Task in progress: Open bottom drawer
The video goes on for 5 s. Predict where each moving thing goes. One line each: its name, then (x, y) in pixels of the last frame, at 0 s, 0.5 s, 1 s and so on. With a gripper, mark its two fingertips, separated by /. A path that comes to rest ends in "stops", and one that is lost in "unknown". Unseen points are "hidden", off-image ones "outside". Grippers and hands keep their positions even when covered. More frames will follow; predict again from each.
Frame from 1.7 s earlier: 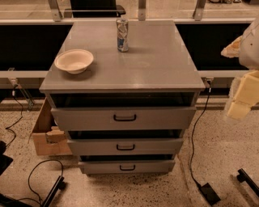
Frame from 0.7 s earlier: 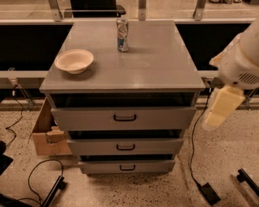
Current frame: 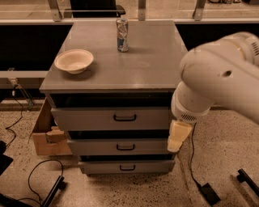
robot gripper with yellow fingers: (173, 151)/(172, 148) (168, 168)/(167, 164) (168, 175)/(167, 171) (159, 182)/(158, 179) (149, 191)/(149, 188) (142, 198)/(142, 195) (139, 198)/(139, 195) (140, 199)/(140, 196) (144, 196)/(144, 194) stops

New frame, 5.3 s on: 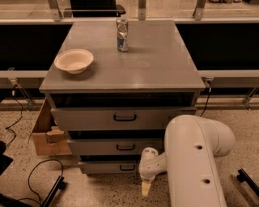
grey drawer with black handle: (127, 165) (127, 165) (127, 165) (127, 165) (127, 165) (127, 169) (127, 173) (127, 174) (127, 175) (127, 177) (127, 182)
robot gripper with yellow fingers: (145, 196)/(145, 194) (145, 194)/(145, 191) (144, 190)/(145, 184) (144, 186)/(145, 173) (144, 181)/(146, 163) (146, 182)/(147, 170) (149, 184)/(149, 176) (149, 186)/(149, 179) (149, 188)/(149, 181) (150, 193)/(150, 186) (151, 202)/(151, 194)

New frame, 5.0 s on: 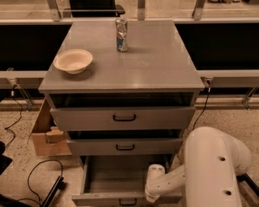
grey drawer with black handle: (127, 182) (127, 182) (127, 183) (127, 183) (127, 184) (127, 184) (127, 184) (127, 184) (127, 184) (127, 188) (127, 189)
robot gripper with yellow fingers: (151, 202)/(151, 194) (151, 202)/(151, 195) (152, 204)/(152, 197) (152, 205)/(152, 198) (151, 205)/(152, 198) (150, 205)/(151, 198) (149, 205)/(151, 198) (150, 205)/(151, 197) (153, 205)/(153, 200) (154, 205)/(154, 205) outside

